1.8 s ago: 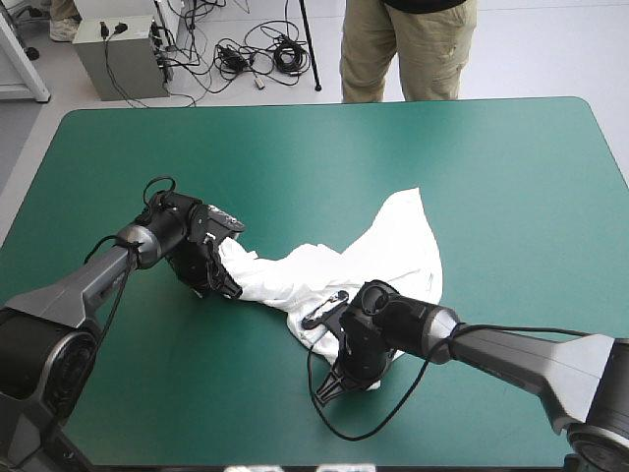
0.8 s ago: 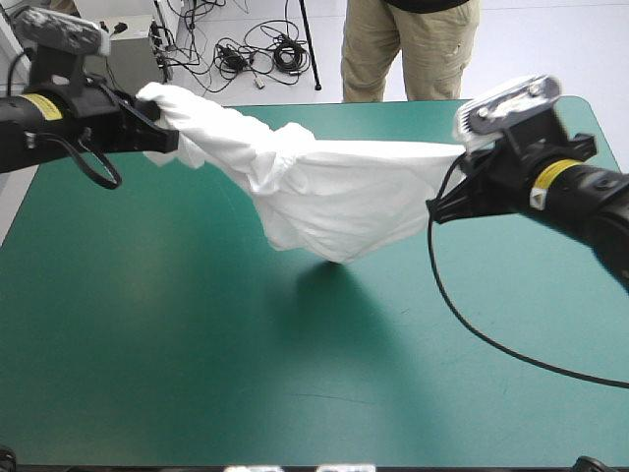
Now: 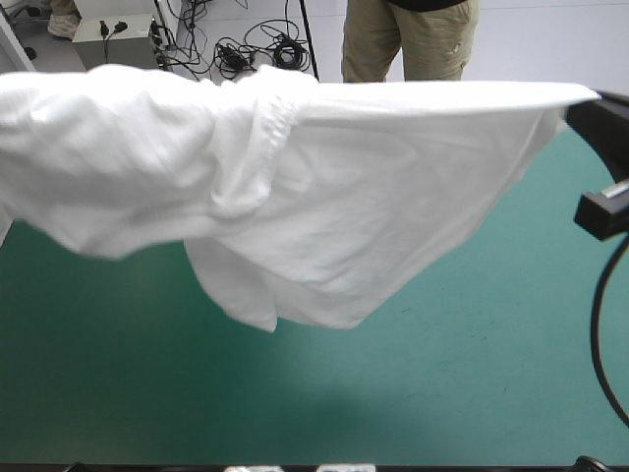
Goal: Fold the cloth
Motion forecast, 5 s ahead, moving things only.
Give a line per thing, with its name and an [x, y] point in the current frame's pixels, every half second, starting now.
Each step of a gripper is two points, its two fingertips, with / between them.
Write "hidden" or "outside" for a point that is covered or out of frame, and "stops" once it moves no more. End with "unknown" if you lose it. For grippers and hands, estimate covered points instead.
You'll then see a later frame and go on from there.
white T-shirt: [265, 177] [337, 304] [332, 297] [326, 289] stops
left gripper: outside [171, 216]/[176, 222] [194, 213]/[199, 217] [212, 209]/[220, 212] [186, 196]/[213, 204] [121, 206]/[152, 215] [152, 234]/[182, 244] [162, 234]/[189, 243] [174, 237]/[195, 244] [191, 249]/[199, 253] [197, 245]/[200, 248]
right gripper: [566, 116]/[574, 106] [468, 243]/[472, 238] [443, 226]/[447, 223] [422, 211]/[429, 208] [420, 210]/[443, 207] [450, 181]/[476, 178] [450, 181]/[477, 177] [449, 181]/[476, 177] [448, 181]/[475, 177] [445, 182]/[471, 178] [426, 207]/[451, 201]

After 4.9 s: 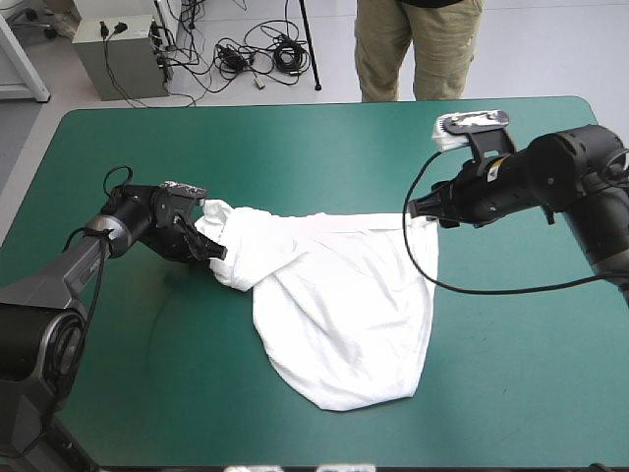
white T-shirt: [326, 290] [326, 290] [326, 290] [326, 290] [314, 276] [292, 252] [299, 263] [315, 285] [332, 308] [339, 300] [346, 291]
left gripper: [197, 245]/[200, 248] [197, 245]/[200, 248] [197, 245]/[200, 248] [197, 245]/[200, 248] [179, 225]/[183, 228] [148, 190]/[153, 195] [148, 186]/[153, 191] [157, 193]/[163, 198] [167, 199]/[173, 204] [193, 192]/[199, 196] [220, 185]/[225, 188]
right gripper: [433, 187]/[459, 182] [399, 279]/[423, 269] [365, 370]/[386, 357] [354, 405]/[365, 396] [377, 340]/[381, 336] [413, 229]/[417, 224] [432, 208]/[436, 203] [445, 217]/[449, 212] [458, 227]/[462, 222] [451, 216]/[455, 213] [443, 204]/[448, 203]

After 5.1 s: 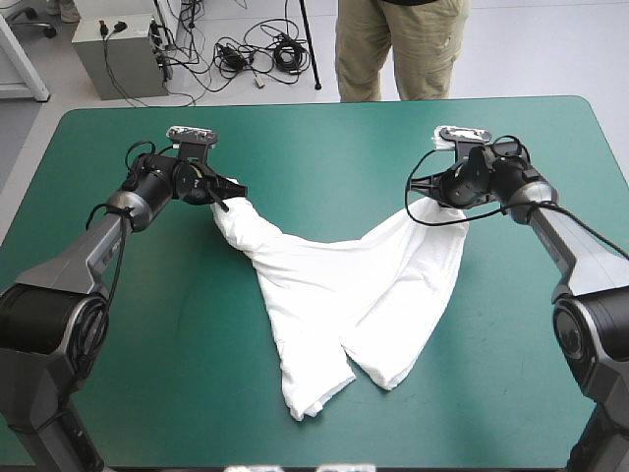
white T-shirt: [348, 289] [346, 287] [344, 286] [344, 285] [344, 285] [344, 285] [344, 285] [344, 285] [344, 285] [344, 285] [344, 276]
left gripper: [226, 183]/[231, 186] [181, 168]/[201, 171] [136, 152]/[171, 156] [174, 201]/[206, 214] [235, 277]/[262, 296] [281, 347]/[300, 362] [294, 382]/[303, 390] [300, 397]/[304, 401] [300, 397]/[304, 401] [300, 397]/[304, 401] [290, 370]/[294, 374]
right gripper: [441, 202]/[446, 201] [456, 189]/[470, 187] [470, 176]/[495, 174] [477, 176]/[503, 173] [480, 178]/[505, 175] [479, 180]/[505, 177] [482, 182]/[506, 179] [467, 191]/[492, 189] [443, 201]/[468, 199] [440, 208]/[456, 207] [447, 206]/[452, 204]

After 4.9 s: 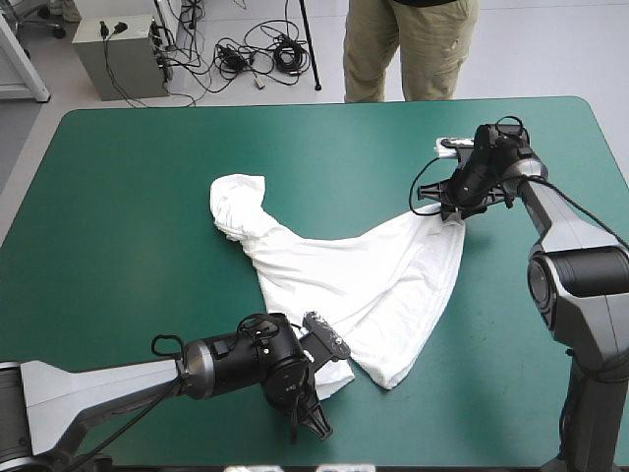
white T-shirt: [344, 285] [344, 244] [339, 210] [310, 216] [281, 221] [287, 253] [318, 296] stops
left gripper: [300, 397]/[304, 401] [253, 269]/[258, 273] [215, 163]/[220, 168] outside outside outside [190, 165]/[196, 169] [206, 155]/[216, 159] [167, 146]/[191, 151] [166, 199]/[192, 204] [172, 265]/[199, 270]
right gripper: [446, 214]/[451, 213] [452, 173]/[456, 172] [462, 131]/[467, 129] [496, 83]/[502, 79] [530, 34]/[537, 30] [511, 66]/[518, 62] [442, 156]/[447, 154] [427, 161]/[437, 160] [437, 151]/[458, 150] [443, 150]/[466, 149] [448, 150]/[471, 150]

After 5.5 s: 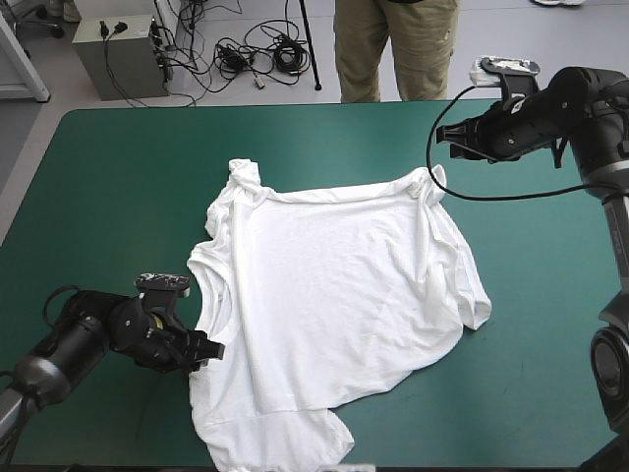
white T-shirt: [318, 299] [318, 299] [304, 295] [281, 270] [254, 253] [234, 241] stops
left gripper: [179, 332]/[205, 337] [194, 337]/[199, 340] [176, 303]/[180, 306] [140, 237]/[145, 240] [120, 197]/[126, 199] [100, 167]/[113, 170] [149, 161]/[172, 169] [251, 207]/[273, 220] [302, 286]/[321, 302] [308, 324]/[327, 339] [313, 338]/[321, 345]
right gripper: [452, 150]/[476, 150] [452, 151]/[476, 151] [453, 154]/[477, 154] [454, 153]/[478, 153] [456, 149]/[480, 150] [458, 146]/[482, 147] [461, 146]/[485, 148] stops

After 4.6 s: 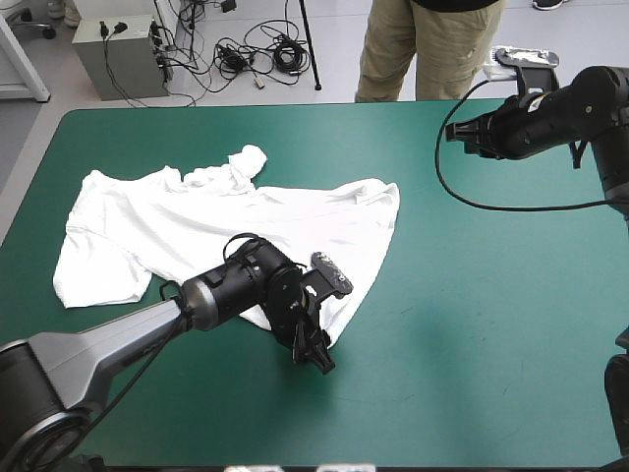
white T-shirt: [234, 241] [234, 241] [234, 241] [234, 241] [234, 241] [234, 240] [249, 219] [286, 165] [323, 112] [315, 106] [307, 103]
left gripper: [309, 331]/[327, 346] [314, 341]/[319, 344] [314, 341]/[318, 344] [314, 340]/[318, 343] [315, 341]/[319, 344] [310, 329]/[314, 332] [301, 311]/[305, 314] outside outside outside outside
right gripper: [465, 147]/[488, 148] [464, 147]/[487, 148] [428, 169]/[450, 169] [390, 193]/[411, 190] [377, 202]/[389, 199] [381, 199]/[386, 197] [383, 194]/[388, 192] outside outside outside outside

